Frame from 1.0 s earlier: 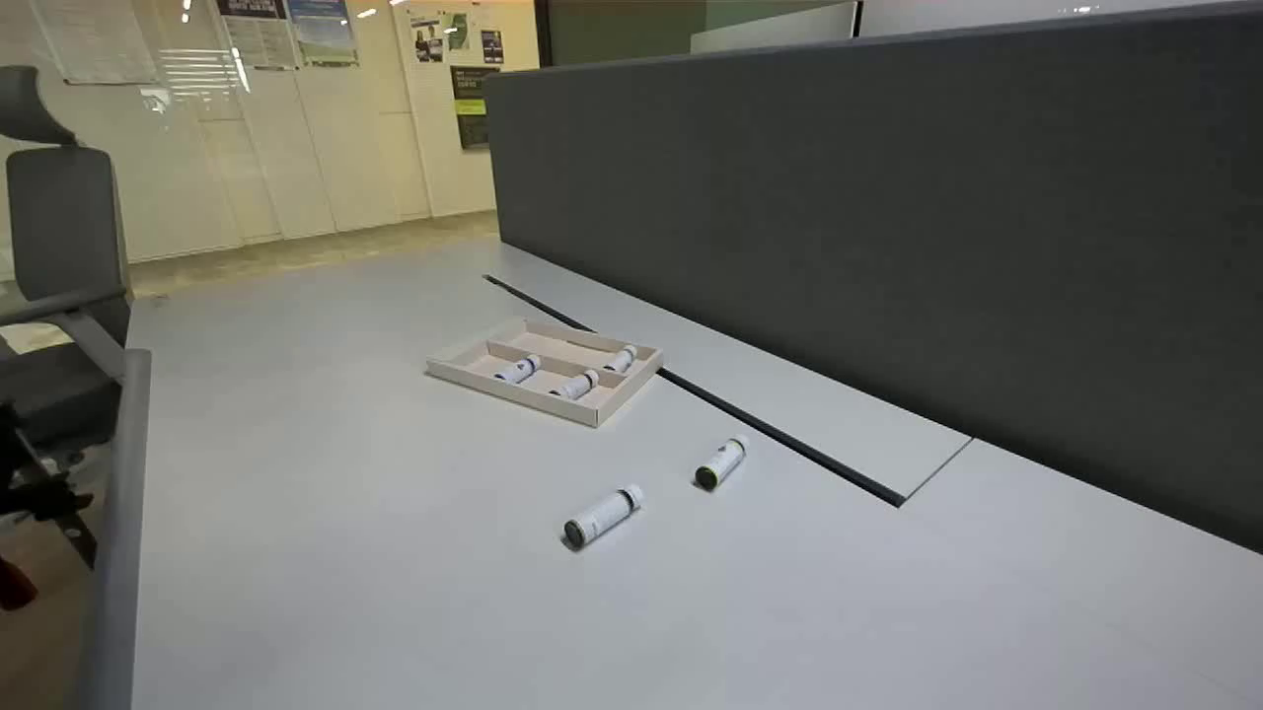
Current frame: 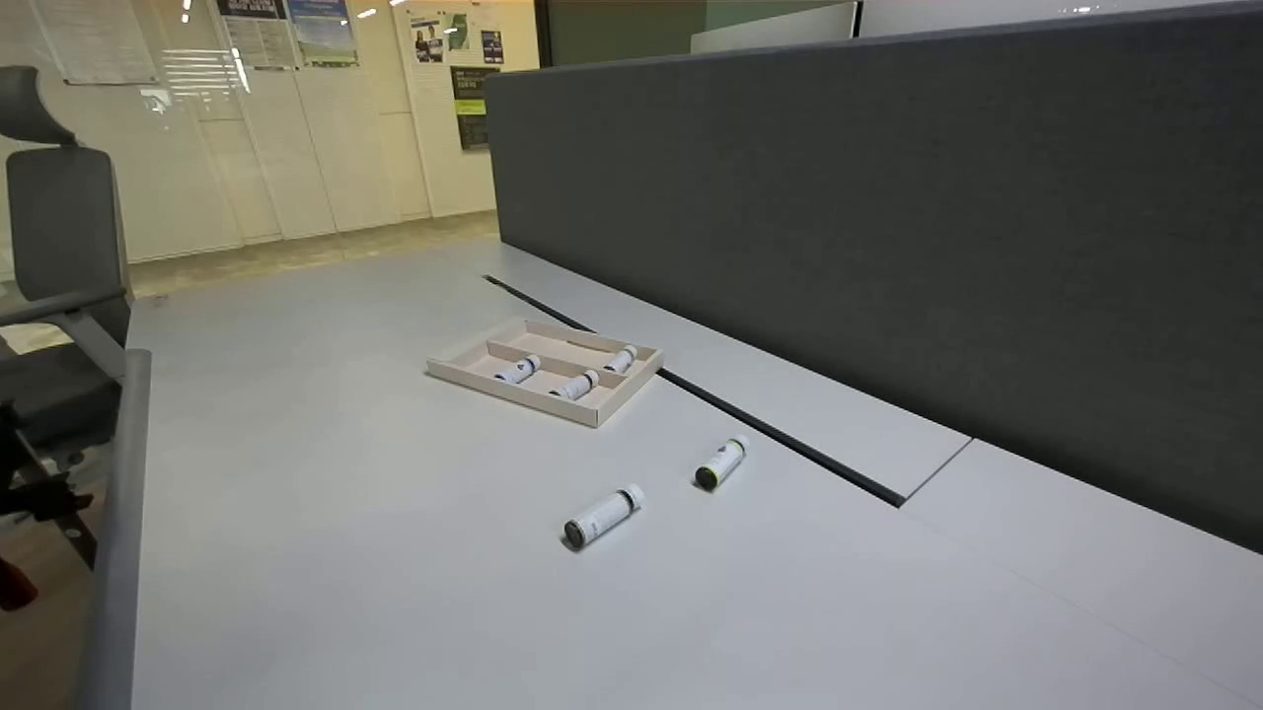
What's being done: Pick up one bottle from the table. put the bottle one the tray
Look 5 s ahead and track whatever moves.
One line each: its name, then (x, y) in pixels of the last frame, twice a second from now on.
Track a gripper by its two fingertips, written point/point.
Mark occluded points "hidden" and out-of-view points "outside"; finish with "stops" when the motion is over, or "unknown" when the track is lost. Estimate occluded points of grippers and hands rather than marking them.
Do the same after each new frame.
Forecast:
gripper: outside outside outside (293, 93)/(259, 103) (374, 174)/(328, 171) (397, 189)/(352, 182) (520, 294)/(472, 273) (556, 368)/(508, 340) (556, 366)/(506, 339) (588, 443)/(532, 411) (617, 507)/(555, 474)

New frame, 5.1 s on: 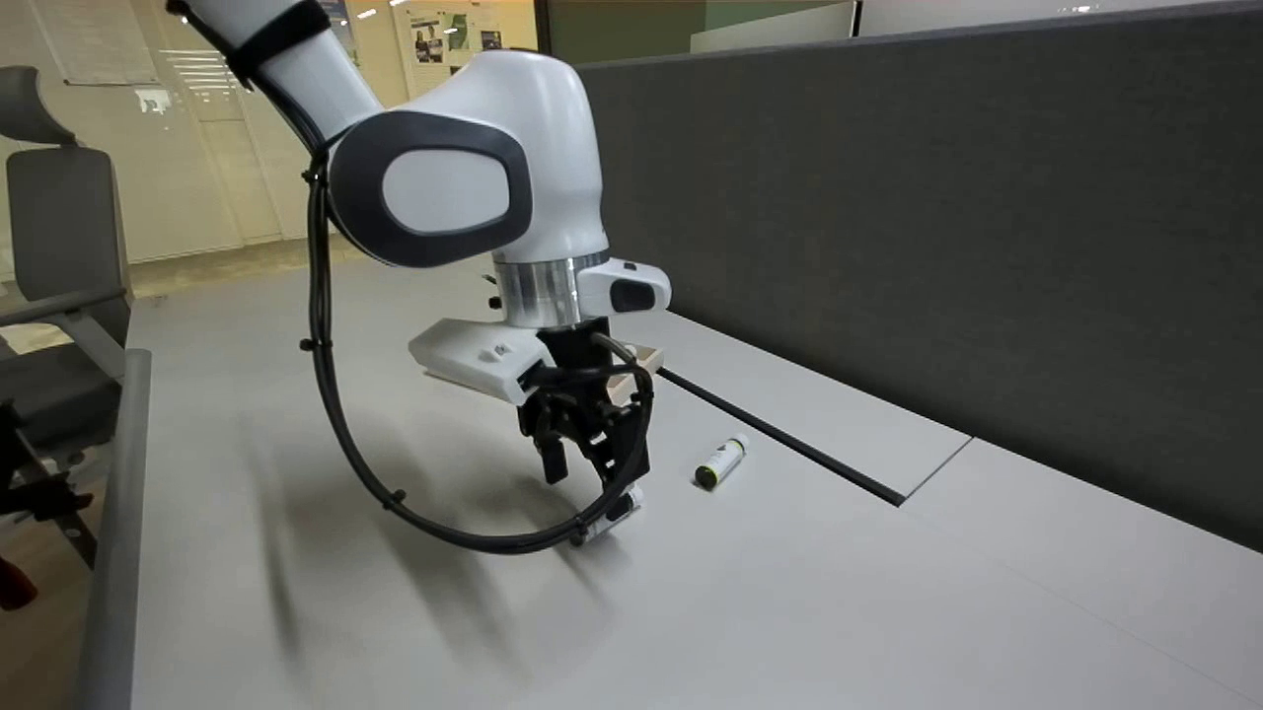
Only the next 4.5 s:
white bottle with dark base: (602, 517) (601, 515) (592, 523) (582, 435) (559, 358) (545, 354) (549, 365) (550, 367) (548, 367) (541, 371)
gripper: (618, 512)/(560, 481) (615, 526)/(588, 509) (598, 534)/(581, 521) (602, 404)/(584, 396) (570, 338)/(554, 335) (549, 357)/(533, 354) (556, 367)/(541, 364) (556, 369)/(541, 366) (554, 370)/(539, 366) (546, 378)/(531, 374)

